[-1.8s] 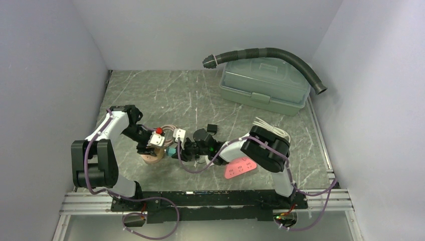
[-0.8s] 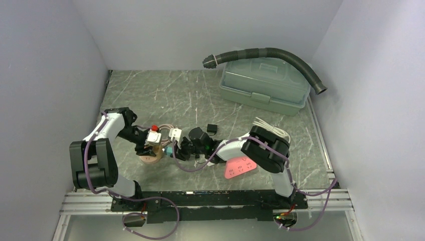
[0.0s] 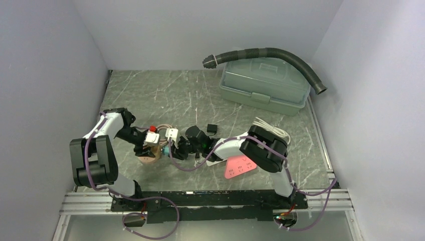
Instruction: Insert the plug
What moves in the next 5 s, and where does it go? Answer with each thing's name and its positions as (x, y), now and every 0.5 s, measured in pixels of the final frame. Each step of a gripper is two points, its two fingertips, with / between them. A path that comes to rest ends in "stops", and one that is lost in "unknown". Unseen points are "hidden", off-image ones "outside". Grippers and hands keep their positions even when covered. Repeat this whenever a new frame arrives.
robot's left gripper: (159, 145)/(156, 157) (158, 139)/(153, 157) (152, 140)/(149, 149) (150, 143)/(150, 143) (140, 132)/(140, 137) (140, 139)/(140, 143) (146, 149)/(146, 151) (146, 151)/(146, 152) (146, 152)/(146, 153) (143, 143)/(143, 150) (136, 143)/(136, 152)

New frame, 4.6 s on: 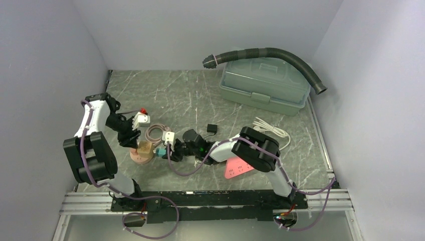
teal plug adapter: (161, 152) (161, 152) (162, 151) (163, 150) (164, 151) (164, 156) (162, 160) (166, 152) (168, 156) (175, 160) (173, 154)
round pink socket with tan cube: (142, 152) (142, 153) (142, 153) (144, 154) (144, 155) (144, 155) (145, 155) (145, 155) (147, 155) (151, 156) (152, 158)
coiled pink cable: (156, 133) (156, 133) (156, 133) (156, 133) (156, 132) (157, 132) (157, 132) (157, 132) (160, 134) (166, 136) (167, 136)
robot's left gripper: (138, 139)/(138, 147) (137, 143)/(136, 153) (139, 145)/(138, 154) (141, 145)/(140, 155) (143, 146)/(142, 157) (143, 146)/(142, 157) (139, 142)/(139, 156) (146, 144)/(144, 156) (148, 145)/(144, 156) (156, 145)/(149, 160) (154, 143)/(148, 160)
robot's right gripper: (162, 157)/(163, 152) (163, 157)/(163, 152) (164, 155)/(165, 150) (164, 155)/(165, 150) (166, 154)/(166, 150) (165, 160)/(166, 155) (167, 161)/(167, 156) (168, 155)/(168, 150) (166, 158)/(167, 153) (179, 166)/(180, 161) (174, 158)/(175, 153)

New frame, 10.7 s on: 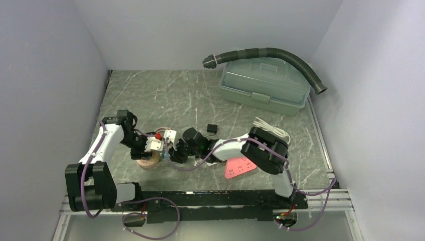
robot's left gripper: (153, 149)/(150, 160) (154, 149)/(151, 160) (154, 148)/(153, 160) (155, 148)/(154, 159) (154, 147)/(154, 158) (154, 146)/(154, 158) (157, 145)/(156, 157) (157, 144)/(157, 163) (156, 144)/(155, 164) (152, 128)/(154, 148) (144, 119)/(153, 134)
robot's right gripper: (168, 160)/(169, 155) (168, 159)/(170, 155) (169, 157)/(171, 153) (170, 156)/(171, 151) (169, 154)/(170, 149) (170, 154)/(171, 150) (172, 154)/(174, 149) (170, 156)/(171, 152) (166, 161)/(167, 143) (169, 160)/(170, 141) (165, 165)/(165, 149)

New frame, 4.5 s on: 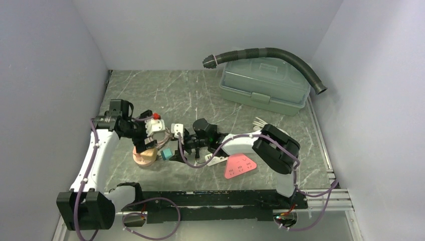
teal plug adapter: (167, 154) (165, 154) (169, 154) (173, 149) (172, 138) (164, 139) (160, 136) (161, 125) stops
robot's left gripper: (151, 127)/(154, 147) (144, 118)/(153, 133) (138, 110)/(150, 125) (147, 111)/(153, 134) (157, 124)/(158, 147) (161, 135)/(161, 151) (162, 140)/(162, 145) (160, 126)/(161, 132) (163, 121)/(164, 126) (164, 123)/(164, 129) (163, 124)/(164, 130)
robot's right gripper: (169, 160)/(170, 141) (165, 165)/(164, 149) (164, 160)/(164, 151) (171, 152)/(172, 143) (170, 146)/(169, 137) (164, 143)/(163, 136) (160, 145)/(159, 139) (168, 137)/(168, 118) (174, 129)/(176, 108) (168, 131)/(167, 121) (166, 129)/(164, 123)

